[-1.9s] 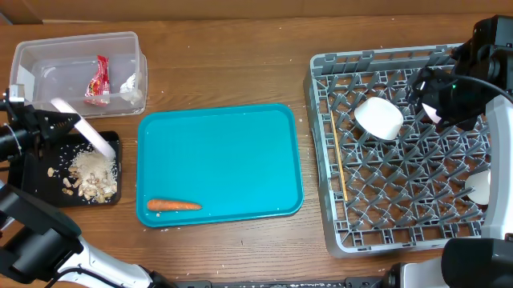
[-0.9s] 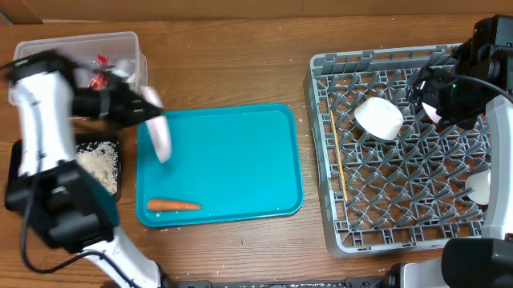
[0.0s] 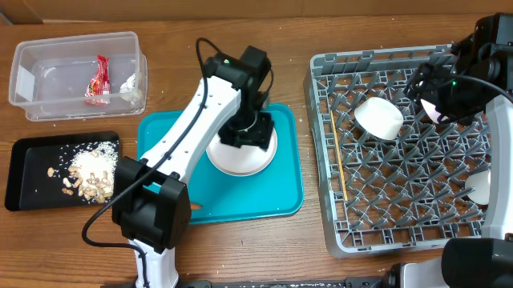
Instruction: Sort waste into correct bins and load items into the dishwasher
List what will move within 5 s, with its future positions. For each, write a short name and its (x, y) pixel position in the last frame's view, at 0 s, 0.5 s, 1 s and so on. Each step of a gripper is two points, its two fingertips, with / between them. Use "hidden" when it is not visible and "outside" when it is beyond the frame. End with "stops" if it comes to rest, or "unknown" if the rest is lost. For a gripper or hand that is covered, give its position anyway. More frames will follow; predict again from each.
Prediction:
pale pink plate: (241, 142) (241, 142) (241, 142) (239, 157) (316, 100) (399, 42) (431, 62) (462, 82) hidden (467, 94) hidden
robot's left gripper: (239, 148)/(263, 150) (158, 138)/(187, 126) (133, 141)/(167, 119) (131, 141)/(168, 117) (131, 141)/(168, 117) (130, 140)/(167, 116) (129, 140)/(167, 116) (128, 140)/(167, 116) (128, 140)/(167, 116) (128, 141)/(166, 116) (128, 151)/(167, 128)
robot's right gripper: (400, 95)/(436, 108) (318, 100)/(350, 98) (271, 138)/(295, 132) (272, 153)/(273, 153) (302, 112)/(302, 112) (465, 59)/(465, 59) outside outside outside (428, 105)/(470, 116) (377, 82)/(419, 87)

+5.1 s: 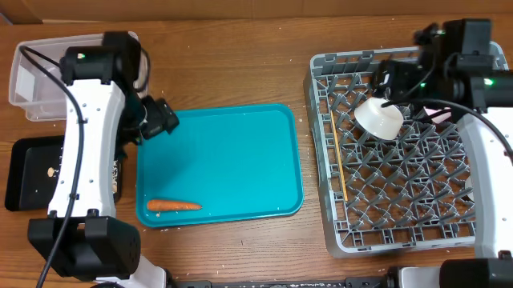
orange carrot: (173, 206) (173, 206) (173, 206) (173, 206) (165, 190) (99, 168) (67, 175) (75, 180) stops
robot's left gripper: (130, 160)/(170, 136) (159, 204)/(197, 182) (156, 223)/(180, 190) (163, 221)/(177, 201) (159, 190)/(163, 186) (87, 169)/(91, 163) (59, 176)/(63, 170) (70, 192)/(81, 176) (66, 174)/(88, 149) (146, 184)/(185, 169) (147, 191)/(185, 180)
robot's right gripper: (365, 87)/(406, 90) (360, 92)/(401, 93) (361, 92)/(402, 92) (361, 92)/(402, 92) (361, 92)/(402, 92) (361, 92)/(402, 92) (361, 92)/(402, 92) (361, 95)/(402, 95) (362, 84)/(403, 84) (361, 118)/(402, 122) (369, 144)/(412, 147)

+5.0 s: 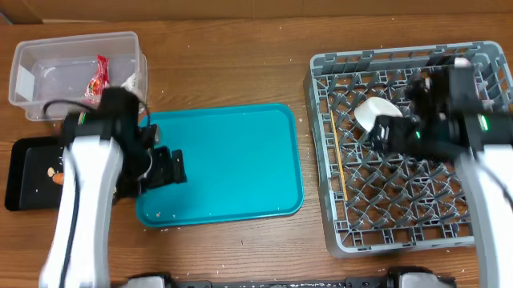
robot's left gripper: (147, 191)/(185, 180) (120, 188)/(168, 179) (120, 189)/(168, 180) (120, 189)/(168, 180) (121, 189)/(168, 181) (121, 189)/(168, 180) (121, 189)/(169, 180) (121, 189)/(168, 181) (116, 201)/(164, 192) (123, 165)/(167, 160) (134, 172)/(175, 167)
robot's right gripper: (369, 144)/(412, 147) (385, 181)/(434, 182) (386, 182)/(435, 182) (393, 188)/(445, 185) (378, 174)/(425, 167) (359, 167)/(401, 159) stops

